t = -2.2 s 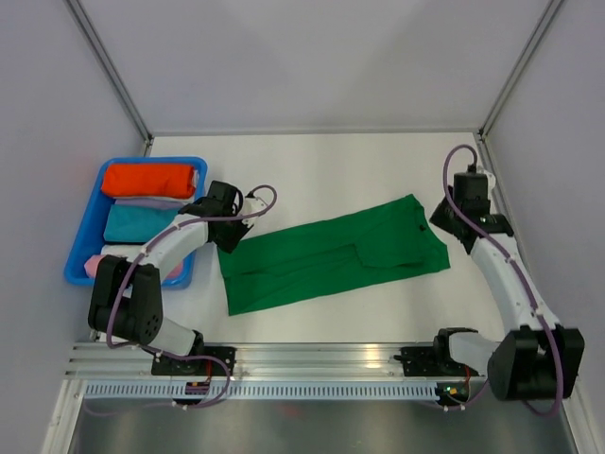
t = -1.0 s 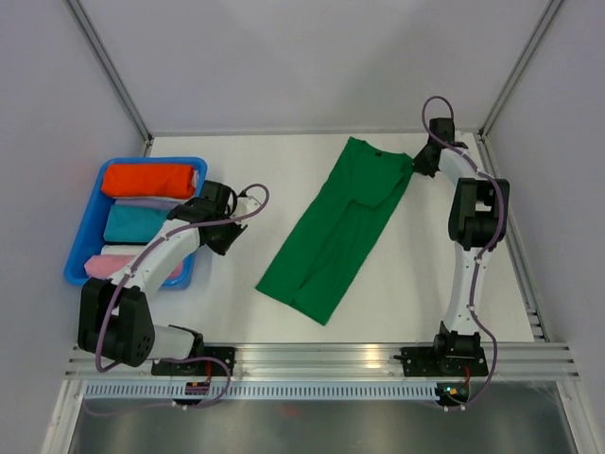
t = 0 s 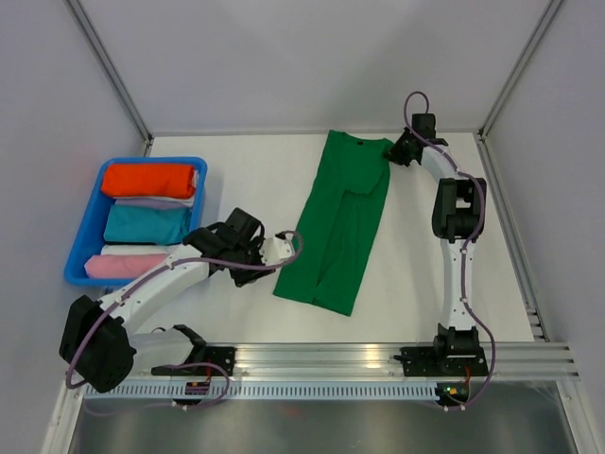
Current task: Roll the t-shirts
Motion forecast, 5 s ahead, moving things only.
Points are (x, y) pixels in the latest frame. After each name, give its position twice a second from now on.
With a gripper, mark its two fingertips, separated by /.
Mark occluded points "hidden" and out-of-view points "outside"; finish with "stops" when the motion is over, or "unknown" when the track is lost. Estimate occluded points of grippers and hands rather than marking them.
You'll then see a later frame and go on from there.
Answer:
green t-shirt: (338, 222) (338, 222) (338, 222) (337, 230) (336, 237) (336, 237) (336, 236) (336, 235) (336, 230) (336, 227) (336, 225)
robot's left gripper: (251, 268)/(254, 281) (280, 290)/(269, 306) (286, 284)/(271, 298) (286, 298)/(286, 298) (294, 317)/(294, 317) (295, 308)/(295, 308) (296, 312)/(296, 312) (296, 306)/(296, 306) (296, 292)/(296, 292) (294, 282)/(294, 282) (289, 259)/(293, 272)
robot's right gripper: (386, 157)/(388, 158) (406, 195)/(421, 205) (357, 300)/(372, 303) (354, 301)/(354, 301) (354, 260)/(377, 259) (372, 306)/(372, 279) (370, 330)/(361, 314) (360, 319)/(360, 319) (362, 300)/(362, 300) (365, 286)/(368, 280) (373, 258)/(381, 252)

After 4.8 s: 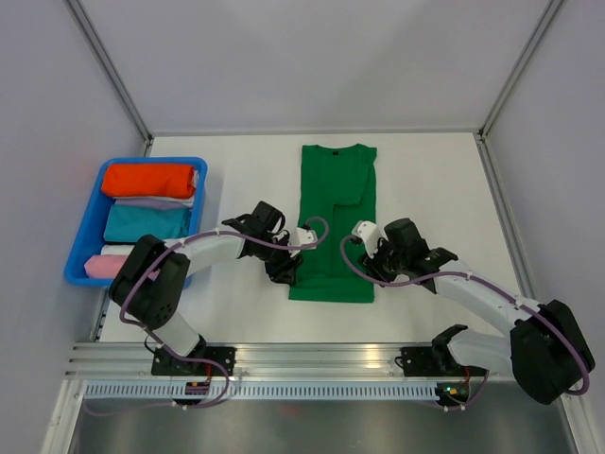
robot's left gripper: (293, 272)/(295, 283) (295, 249)/(297, 260) (298, 296)/(292, 314) (300, 293)/(295, 311) (300, 296)/(299, 300) (297, 289)/(297, 289) (296, 289)/(296, 289) (292, 303)/(292, 303) (292, 289)/(292, 289) (293, 277)/(293, 277) (295, 273)/(295, 273)
robot's right gripper: (367, 275)/(375, 264) (375, 240)/(376, 240) (369, 281)/(369, 281) (366, 284)/(366, 284) (362, 264)/(371, 262) (368, 298)/(369, 281) (366, 305)/(364, 292) (365, 312)/(365, 312) (363, 299)/(363, 299) (366, 285)/(368, 276) (357, 265)/(371, 259)

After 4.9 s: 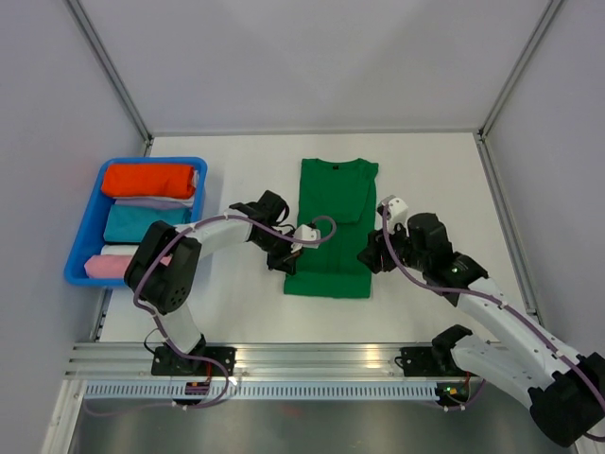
green t-shirt: (334, 230) (334, 227) (335, 228) (336, 228) (336, 225) (329, 234) (320, 245) (315, 249) stops
robot's left gripper: (295, 273)/(295, 273) (296, 265)/(296, 266) (299, 240)/(300, 255) (300, 275)/(296, 294) (295, 278)/(295, 278) (296, 277)/(296, 277) (282, 310)/(282, 310) (281, 297)/(281, 297) (283, 277)/(282, 289) (280, 263)/(281, 277) (281, 243)/(283, 262)
robot's right gripper: (358, 257)/(370, 250) (355, 285)/(368, 283) (369, 284)/(369, 284) (369, 285)/(369, 285) (355, 263)/(367, 252) (358, 305)/(360, 287) (357, 306)/(357, 306) (353, 291)/(353, 291) (351, 267)/(357, 259) (346, 291)/(347, 291) (341, 284)/(341, 284)

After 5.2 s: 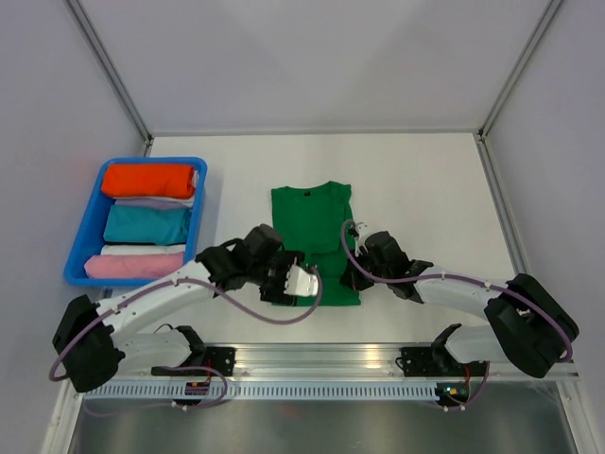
green t-shirt: (314, 246) (314, 246) (314, 246) (313, 244) (304, 257) (300, 262) (299, 261) (298, 260) (296, 258) stops
robot's left gripper: (294, 266)/(290, 293) (287, 284)/(280, 310) (288, 294)/(288, 294) (284, 286)/(284, 286) (278, 301)/(278, 301) (270, 302)/(270, 303) (271, 286)/(270, 294) (272, 271)/(272, 283) (265, 252)/(265, 269) (268, 295)/(262, 317) (266, 291)/(265, 296)
robot's right gripper: (341, 280)/(341, 280) (341, 281)/(341, 281) (340, 265)/(349, 254) (346, 310)/(346, 293) (345, 307)/(345, 307) (341, 304)/(341, 304) (340, 279)/(345, 268) (330, 298)/(330, 298) (323, 291)/(323, 291) stops

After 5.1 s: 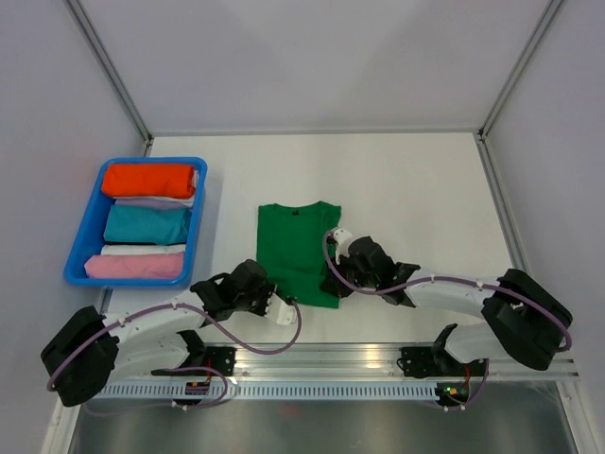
green t-shirt: (298, 253) (300, 250) (294, 263) (288, 276) (285, 274) (284, 267) (284, 262) (285, 265) (289, 275) (287, 272) (287, 271)
robot's left gripper: (266, 292)/(266, 292) (265, 281)/(265, 281) (264, 285)/(264, 285) (256, 306)/(256, 306) (251, 295)/(251, 295) (252, 277)/(252, 277) (252, 276)/(252, 276) (250, 275)/(250, 275) (253, 280)/(253, 281) (246, 251)/(248, 258) (247, 276)/(250, 296)
robot's right gripper: (321, 287)/(323, 286) (323, 305)/(327, 288) (328, 300)/(329, 291) (320, 314)/(320, 314) (321, 299)/(321, 299) (321, 289)/(330, 277) (312, 296)/(319, 286) (318, 297)/(318, 297) (326, 306)/(326, 306) (324, 294)/(326, 294) (324, 292)/(325, 291)

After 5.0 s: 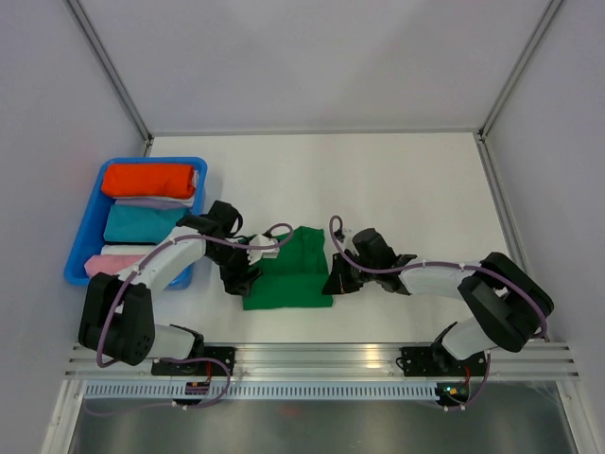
green t-shirt: (287, 270) (287, 272) (284, 274) (281, 274) (279, 272) (277, 266) (277, 265) (278, 263) (279, 262) (278, 264) (280, 281)
robot's left gripper: (247, 276)/(250, 295) (252, 290)/(252, 290) (247, 294)/(247, 294) (245, 290)/(245, 290) (243, 286)/(244, 288) (244, 238)/(250, 250) (250, 284)/(251, 310) (251, 294)/(251, 300) (252, 285)/(252, 285) (252, 289)/(252, 289) (249, 297)/(249, 297)
robot's right gripper: (324, 291)/(325, 291) (325, 293)/(325, 293) (321, 302)/(321, 302) (324, 285)/(331, 284) (304, 287)/(304, 287) (304, 278)/(304, 278) (303, 278)/(303, 278) (303, 278)/(303, 278) (309, 279)/(315, 262) (318, 302)/(319, 280) (313, 301)/(313, 300)

